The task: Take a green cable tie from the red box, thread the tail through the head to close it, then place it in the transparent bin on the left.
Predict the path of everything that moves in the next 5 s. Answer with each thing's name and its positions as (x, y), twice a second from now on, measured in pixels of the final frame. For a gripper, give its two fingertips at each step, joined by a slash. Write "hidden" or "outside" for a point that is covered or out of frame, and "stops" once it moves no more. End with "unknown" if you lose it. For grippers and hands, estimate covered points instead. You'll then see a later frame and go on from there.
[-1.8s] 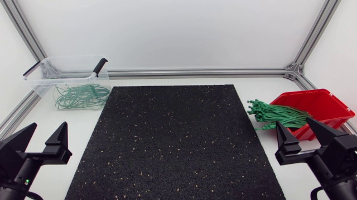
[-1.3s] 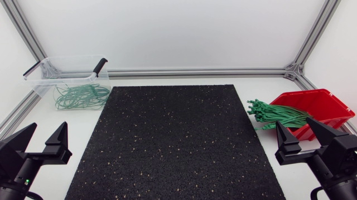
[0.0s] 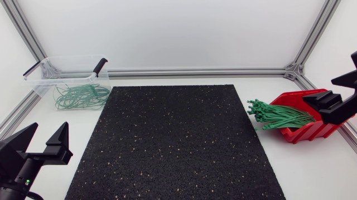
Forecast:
robot's right gripper: (298, 100)/(330, 82) (297, 124)/(311, 98) (289, 140)/(292, 117) (282, 139)/(282, 123) (275, 135)/(275, 127) (276, 139)/(275, 131) (276, 136)/(276, 128) (272, 130)/(271, 123) (274, 136)/(274, 129) (282, 140)/(281, 132) (280, 140)/(280, 134)

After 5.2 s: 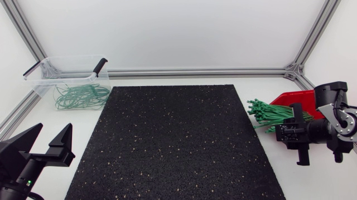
green cable tie: (291, 127) (291, 127) (291, 127) (291, 126) (291, 126) (296, 121) (299, 108) (285, 111) (245, 151) (225, 152) (216, 153)
robot's left gripper: (43, 124)/(75, 125) (43, 124)/(75, 125) (43, 124)/(75, 125) (44, 125)/(75, 125) (44, 125)/(75, 125) (45, 125)/(76, 125) (45, 125)/(76, 125) (46, 124)/(76, 125) (46, 124)/(77, 125) (60, 129)/(88, 132) (66, 125)/(90, 127)
robot's right gripper: (278, 139)/(277, 134) (276, 139)/(275, 133) (277, 137)/(276, 131) (277, 136)/(276, 131) (277, 137)/(277, 135) (282, 124)/(282, 123) (278, 93)/(278, 93) (260, 89)/(260, 89) (220, 126)/(220, 126) (204, 128)/(204, 128) (196, 126)/(196, 126)

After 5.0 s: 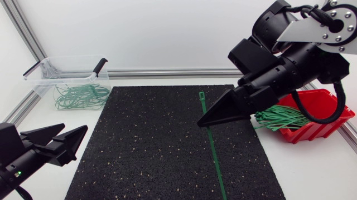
green cable tie: (215, 153) (200, 144) (200, 167) (196, 166) (192, 166) (192, 164) (191, 161) (190, 160) (190, 160) (190, 161) (186, 161)
robot's left gripper: (66, 125)/(90, 127) (89, 124)/(108, 131) (127, 129)/(138, 144) (144, 113)/(148, 127) (159, 111)/(161, 128) (177, 110)/(182, 130) (185, 112)/(193, 126) (189, 112)/(193, 120) (190, 112)/(192, 115) stops
robot's right gripper: (195, 126)/(195, 126) (182, 116)/(182, 116) (182, 142)/(182, 142) (180, 144)/(180, 144) (175, 143)/(175, 143) (178, 137)/(178, 137) (177, 135)/(177, 135) stops

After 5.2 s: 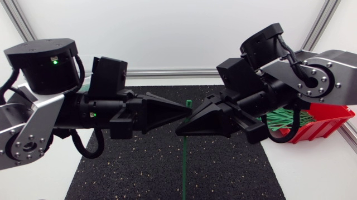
green cable tie: (185, 162) (179, 157) (156, 129) (140, 129) (142, 130) (145, 131) (149, 131) (156, 133) (159, 134) stops
robot's left gripper: (193, 114)/(193, 114) (189, 107)/(189, 107) (155, 67)/(155, 67) (140, 65)/(140, 65) (143, 65)/(143, 65) (149, 70)/(149, 70) (153, 69)/(153, 69) (162, 73)/(162, 73) (166, 76)/(166, 76) (164, 73)/(164, 73) (164, 72)/(164, 72)
robot's right gripper: (173, 135)/(173, 135) (176, 138)/(175, 132) (197, 137)/(203, 120) (194, 144)/(201, 121) (196, 151)/(199, 121) (200, 133)/(200, 102) (193, 131)/(187, 102) (185, 145)/(179, 128) (168, 165)/(161, 155) (159, 177)/(153, 172) (156, 178)/(153, 176)

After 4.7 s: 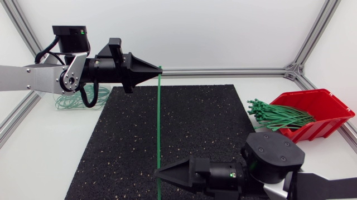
green cable tie: (158, 134) (159, 134) (159, 134) (159, 134) (159, 134) (160, 134) (162, 132) (165, 130) (164, 131) (161, 136) (163, 141)
robot's right gripper: (158, 177)/(153, 173) (156, 180)/(154, 179) (157, 181)/(155, 180) (157, 181)/(155, 179) (158, 179)/(156, 178) (158, 177)/(158, 176) (157, 175)/(156, 175) (165, 164)/(165, 164) (161, 159)/(161, 159) (161, 185)/(161, 185) (162, 182)/(162, 182)

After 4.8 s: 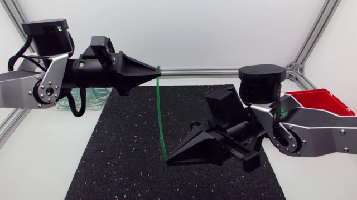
green cable tie: (161, 137) (165, 146) (169, 155) (173, 152) (175, 144) (173, 140) (174, 140) (177, 142) (186, 147) (195, 154) (194, 154)
robot's left gripper: (162, 75)/(162, 74) (161, 85)/(161, 85) (165, 101)/(165, 101) (169, 110)/(169, 110) (167, 102)/(167, 102) (165, 101)/(166, 101) (169, 104)/(170, 104) (161, 96)/(161, 96) (175, 107)/(176, 107) (178, 97)/(178, 97) (179, 93)/(179, 93)
robot's right gripper: (164, 163)/(164, 163) (161, 173)/(161, 173) (162, 144)/(162, 144) (162, 126)/(162, 126) (161, 112)/(161, 112) (161, 114)/(161, 114) (161, 114)/(161, 114) (164, 112)/(164, 112) (182, 118)/(182, 118) (187, 126)/(187, 126) (184, 133)/(184, 133)

